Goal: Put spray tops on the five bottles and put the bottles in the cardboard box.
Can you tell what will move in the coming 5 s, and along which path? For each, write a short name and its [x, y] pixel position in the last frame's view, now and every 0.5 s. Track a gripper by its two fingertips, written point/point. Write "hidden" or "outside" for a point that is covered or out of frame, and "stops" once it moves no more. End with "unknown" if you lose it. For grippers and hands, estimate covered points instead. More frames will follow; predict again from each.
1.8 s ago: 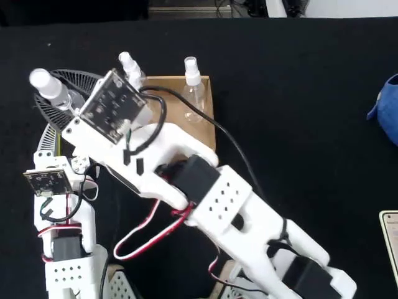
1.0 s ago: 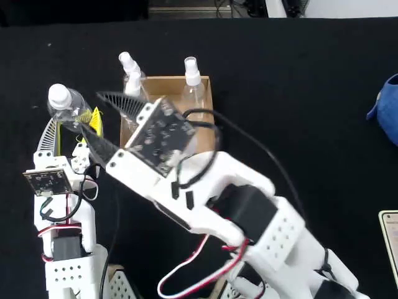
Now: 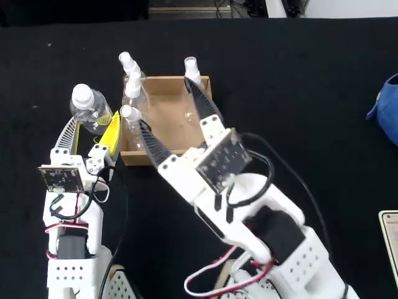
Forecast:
clear spray bottle: [91, 109] [85, 104] [131, 118] [182, 138] [183, 140] [182, 141] [180, 141] [180, 141] [184, 135] [186, 132] [183, 135]
left gripper: [75, 115]/[118, 111] [66, 110]/[113, 102] [112, 113]/[172, 116] [163, 135]/[208, 150] [165, 136]/[208, 152] [164, 136]/[208, 152] [163, 136]/[207, 151] [163, 136]/[206, 151] [165, 134]/[206, 151] stops
right gripper: [139, 120]/[184, 77] [175, 133]/[225, 97] [215, 130]/[274, 100] [199, 164]/[257, 121] [172, 181]/[223, 131] [166, 169]/[209, 127] [159, 156]/[194, 123] [155, 145]/[185, 118] [162, 140]/[197, 110] [164, 139]/[200, 107] [162, 141]/[192, 113]

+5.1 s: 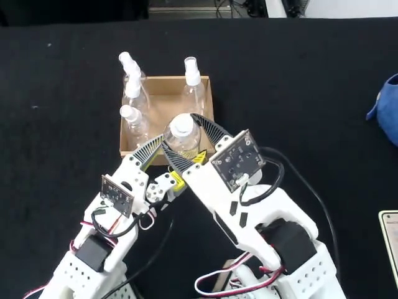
clear spray bottle: [182, 136] [188, 132] [199, 111] [204, 105] [209, 109] [205, 116] [202, 117] [201, 117] [201, 118] [201, 120] [200, 122]
left gripper: [165, 134]/[206, 151] [169, 143]/[215, 183] [167, 157]/[196, 179] [168, 162]/[187, 174] stops
right gripper: [162, 141]/[190, 114] [169, 136]/[197, 111] [179, 113]/[210, 94] [186, 106]/[217, 94] [191, 108]/[222, 99] [189, 116]/[219, 107] [186, 119]/[216, 110] [186, 118]/[215, 110] [186, 118]/[215, 111] [186, 121]/[215, 112] [185, 123]/[215, 114]

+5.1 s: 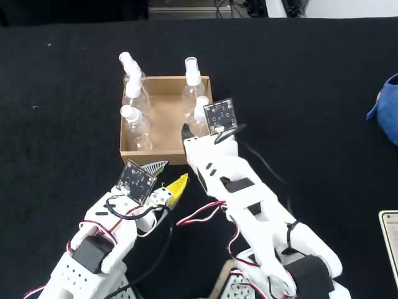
left gripper: [169, 161]/[188, 173] [169, 161]/[188, 173] [169, 161]/[188, 173] [170, 157]/[190, 169] [170, 158]/[189, 171] [160, 166]/[179, 178] [123, 178]/[141, 184] [93, 190]/[110, 193] [75, 204]/[90, 206] [68, 209]/[82, 212] [68, 209]/[82, 212]
right gripper: [185, 123]/[215, 114] [186, 124]/[236, 114] [187, 121]/[248, 111] [190, 115]/[255, 106] [207, 113]/[248, 106] [229, 121]/[237, 117] [241, 160]/[248, 156] [251, 188]/[257, 184] [258, 200]/[265, 197] [261, 205]/[267, 202] [261, 205]/[267, 202]

